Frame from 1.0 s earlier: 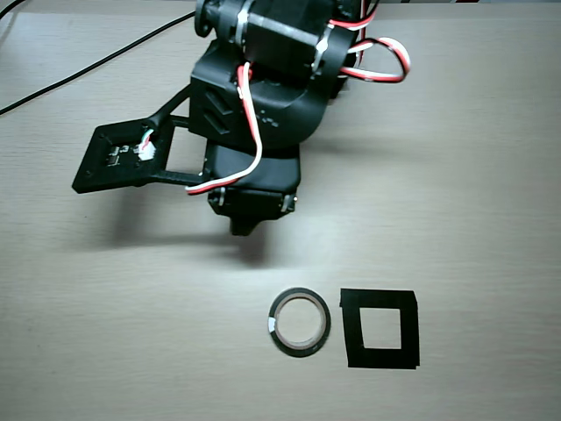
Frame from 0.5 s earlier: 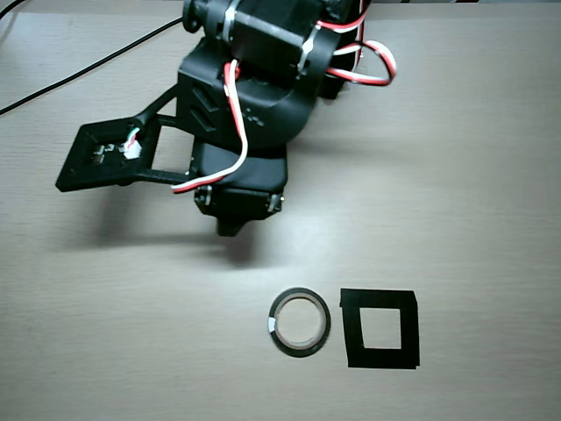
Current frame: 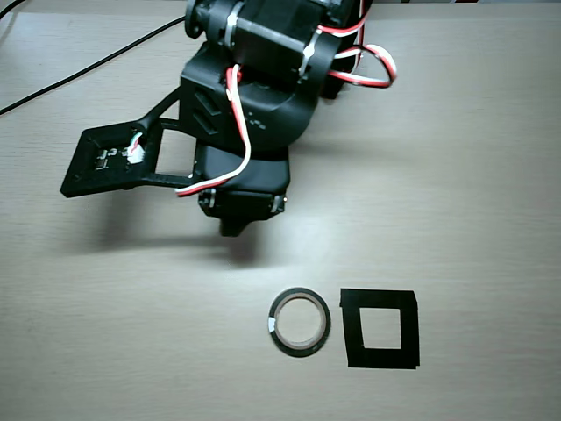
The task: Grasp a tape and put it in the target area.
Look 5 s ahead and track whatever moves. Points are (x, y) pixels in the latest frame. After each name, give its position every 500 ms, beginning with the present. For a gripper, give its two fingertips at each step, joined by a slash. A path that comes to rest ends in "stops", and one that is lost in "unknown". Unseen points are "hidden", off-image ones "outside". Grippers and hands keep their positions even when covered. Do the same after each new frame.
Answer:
black robot gripper: (230, 235)/(232, 228) (242, 239)/(244, 232) (299, 263)/(290, 243) (310, 287)/(294, 262) (309, 309)/(287, 281) (310, 319)/(289, 294) (312, 319)/(298, 303) (329, 323)/(321, 313) (393, 335)/(384, 326) (400, 329)/(391, 320) (394, 331)/(382, 319)

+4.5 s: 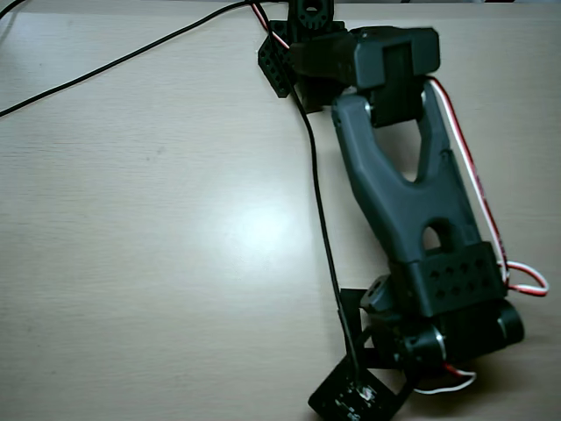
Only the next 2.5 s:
black robot gripper: (400, 329)/(391, 320) (394, 331)/(382, 319) (389, 333)/(373, 318) (349, 337)/(337, 323) (300, 341)/(293, 329) (271, 343)/(266, 333)

